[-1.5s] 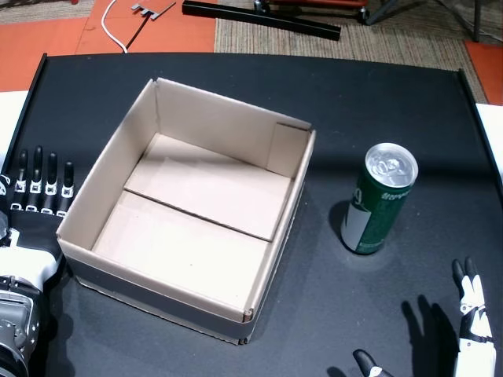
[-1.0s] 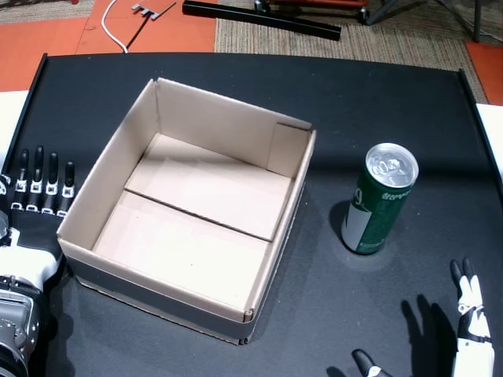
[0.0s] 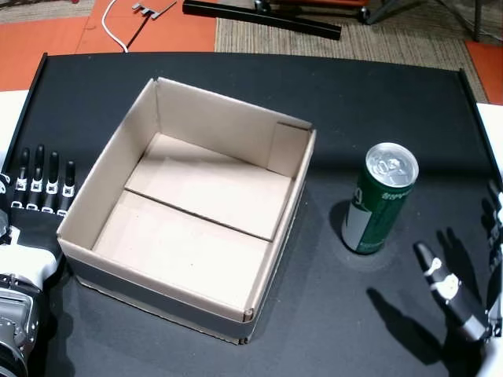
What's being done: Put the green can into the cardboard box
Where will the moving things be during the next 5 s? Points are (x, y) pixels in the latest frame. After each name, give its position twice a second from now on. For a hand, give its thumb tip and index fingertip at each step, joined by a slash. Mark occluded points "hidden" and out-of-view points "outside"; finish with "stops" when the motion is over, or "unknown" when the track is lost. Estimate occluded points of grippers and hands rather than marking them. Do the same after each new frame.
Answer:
green can: (378, 200) (378, 200) (378, 200) (377, 198) (369, 197) (362, 196) (362, 196) (371, 183) (370, 181) (369, 145) (376, 44)
right robot hand: (417, 244)/(493, 182) (390, 232)/(461, 169) (362, 219)/(430, 157) (337, 200)/(390, 138) (326, 177)/(366, 120) (315, 185)/(353, 134) (310, 206)/(358, 163) (340, 200)/(355, 171) (336, 186)/(353, 166) (331, 143)/(349, 126) (328, 38)/(352, 20)

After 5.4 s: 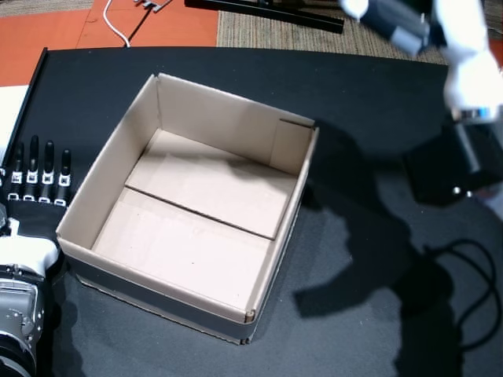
green can: hidden hidden hidden (102, 35) (124, 93) (146, 152) (174, 207) (187, 229) (188, 236) (185, 264) (184, 270)
right robot hand: outside outside outside (64, 63)/(91, 29) (95, 126)/(112, 76) (126, 189)/(133, 124) (161, 243)/(156, 182) (179, 265)/(169, 205) (171, 267)/(170, 201) (154, 254)/(148, 172) (139, 177)/(137, 68)

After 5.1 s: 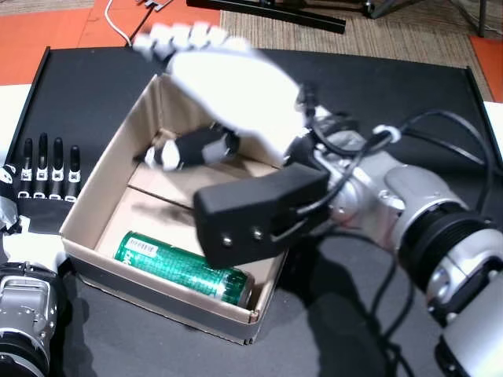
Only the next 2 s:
right robot hand: (137, 159)/(136, 43) outside outside outside (437, 275)/(501, 167)

